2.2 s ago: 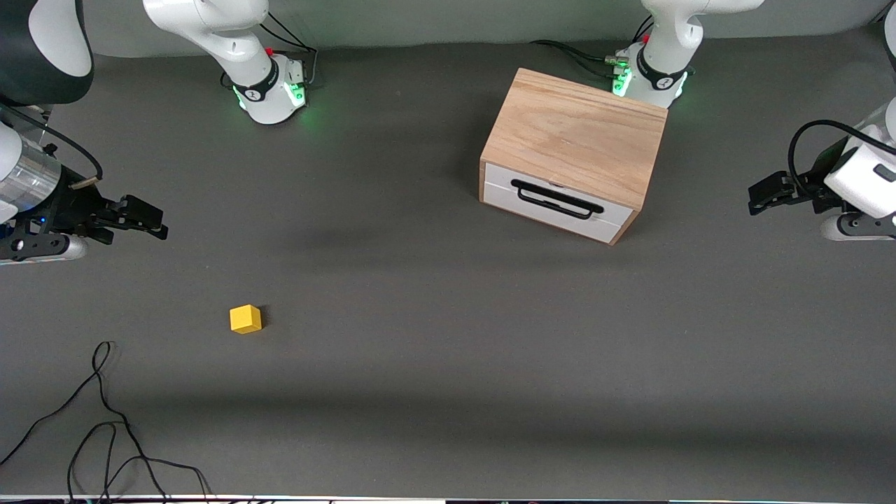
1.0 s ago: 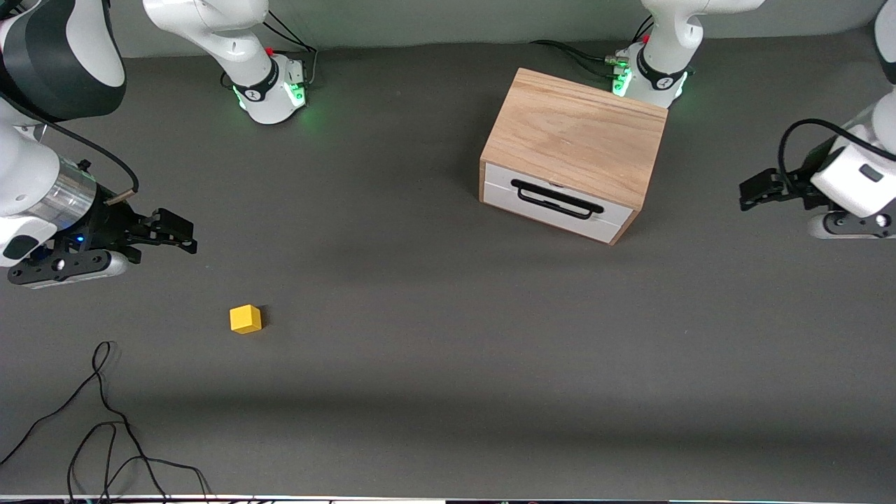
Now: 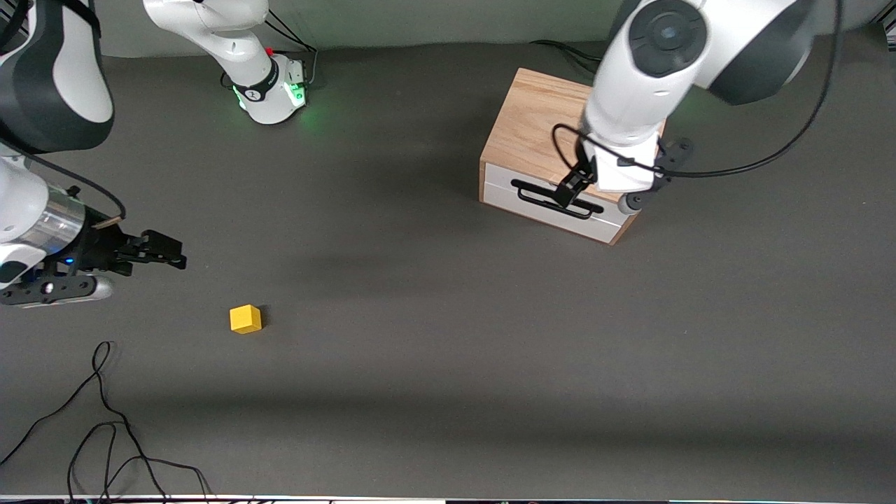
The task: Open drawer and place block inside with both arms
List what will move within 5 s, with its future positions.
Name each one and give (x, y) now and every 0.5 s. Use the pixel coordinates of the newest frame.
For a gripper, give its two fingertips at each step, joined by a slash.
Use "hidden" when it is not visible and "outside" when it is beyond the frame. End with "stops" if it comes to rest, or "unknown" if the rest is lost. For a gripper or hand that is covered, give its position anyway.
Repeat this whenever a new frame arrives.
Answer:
white-fronted wooden drawer: (567, 171) (567, 171) (567, 171) (567, 171) (567, 171) (567, 171) (566, 173) (564, 179) (560, 188) (556, 201) (552, 211)
robot's left gripper: (567, 200)/(600, 163) (548, 203)/(564, 159) (549, 214)/(563, 172) (543, 231)/(557, 192) (541, 238)/(554, 200) (540, 240)/(553, 203) (540, 240)/(554, 204) (536, 249)/(551, 213) (533, 270)/(547, 233) (529, 281)/(543, 244) (522, 298)/(536, 261)
robot's right gripper: (131, 270)/(181, 264) (111, 266)/(160, 263) (102, 266)/(151, 265) (99, 266)/(148, 265) (81, 267)/(131, 268) (77, 268)/(126, 269) (78, 271)/(126, 273) (66, 270)/(114, 274) stops

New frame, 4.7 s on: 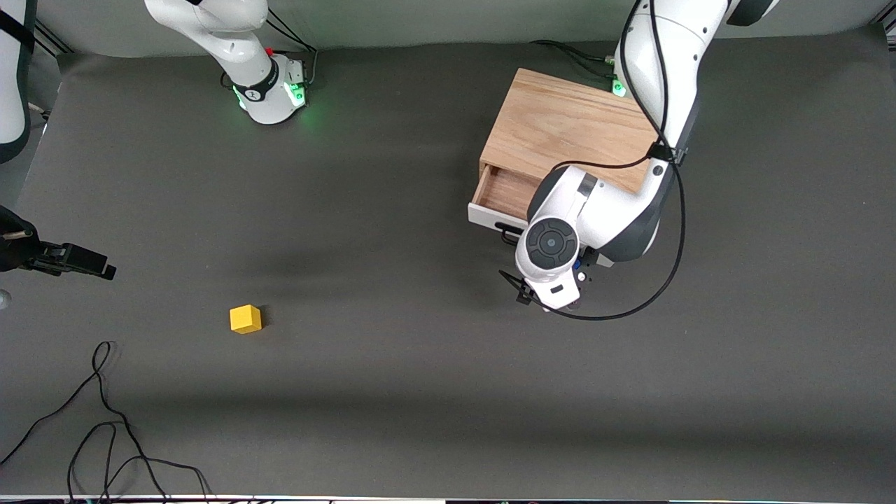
white-fronted wooden drawer: (554, 206) (551, 214) (548, 221) (545, 228) stops
robot's left gripper: (526, 288)/(540, 251) (520, 303)/(534, 265) (517, 310)/(531, 272) (514, 316)/(528, 279) (514, 317)/(528, 280) (517, 317)/(532, 278) (518, 314)/(535, 275) (568, 279)/(603, 243) (660, 235)/(711, 211) (723, 197)/(782, 190) (759, 194)/(820, 192)
robot's right gripper: (64, 270)/(112, 274) (64, 270)/(112, 274) (64, 270)/(112, 274) (64, 270)/(112, 274) (64, 270)/(112, 274) (64, 270)/(112, 274) (65, 270)/(112, 274) (65, 270)/(113, 274) (83, 278)/(129, 282) (87, 280)/(132, 284) (99, 293)/(143, 297)

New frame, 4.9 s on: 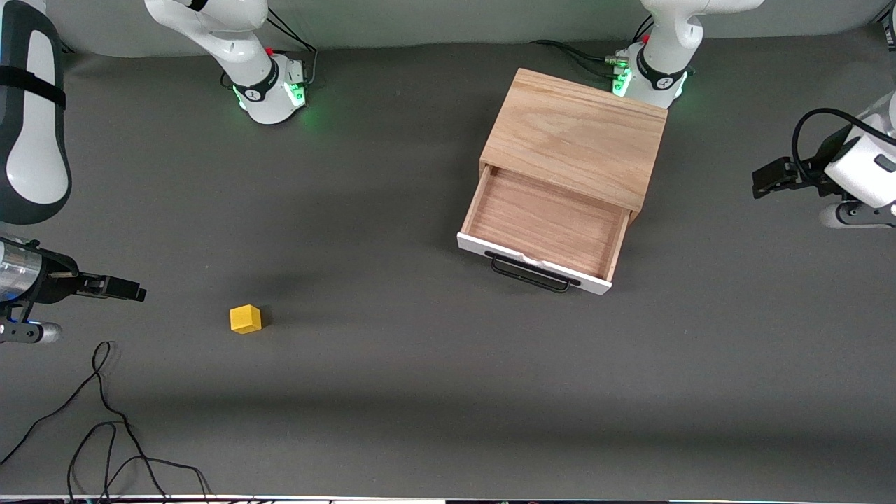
yellow block: (245, 319) (245, 319) (245, 319) (245, 319) (246, 319) (239, 316) (311, 288) (421, 241) (498, 224) (514, 225) (517, 222)
robot's left gripper: (757, 191)/(817, 189) (758, 206)/(819, 205) (760, 207)/(822, 207) (765, 207)/(826, 207) (756, 207)/(818, 208) (760, 207)/(821, 208) (761, 207)/(822, 208) stops
robot's right gripper: (98, 291)/(142, 295) (113, 301)/(157, 301) (197, 333)/(237, 328) (225, 331)/(262, 326) (234, 326)/(263, 322) (223, 325)/(246, 321) (289, 304)/(314, 305) (409, 240)/(436, 243) (495, 231)/(519, 234) (501, 228)/(524, 231) (504, 222)/(526, 226)

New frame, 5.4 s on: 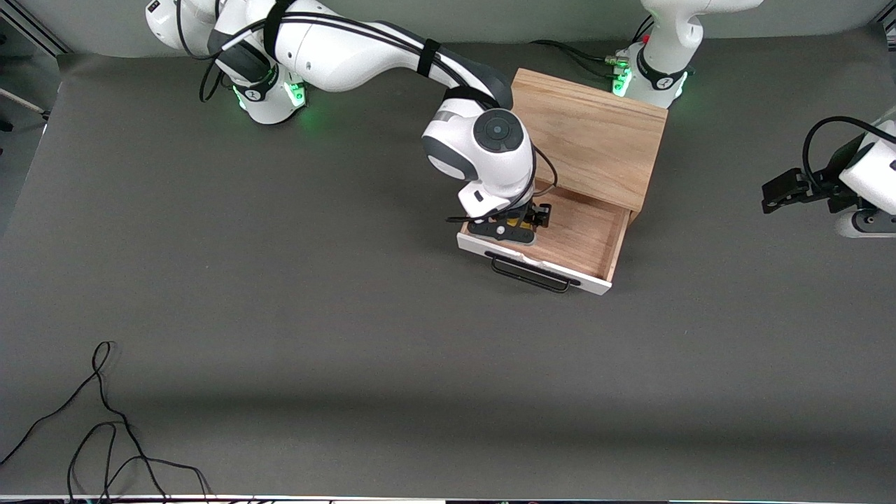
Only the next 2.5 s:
robot's right gripper: (502, 223)/(533, 228) (500, 217)/(541, 226) (410, 239)/(458, 250) (251, 256)/(298, 271) (128, 251)/(176, 262) (117, 219)/(164, 226)

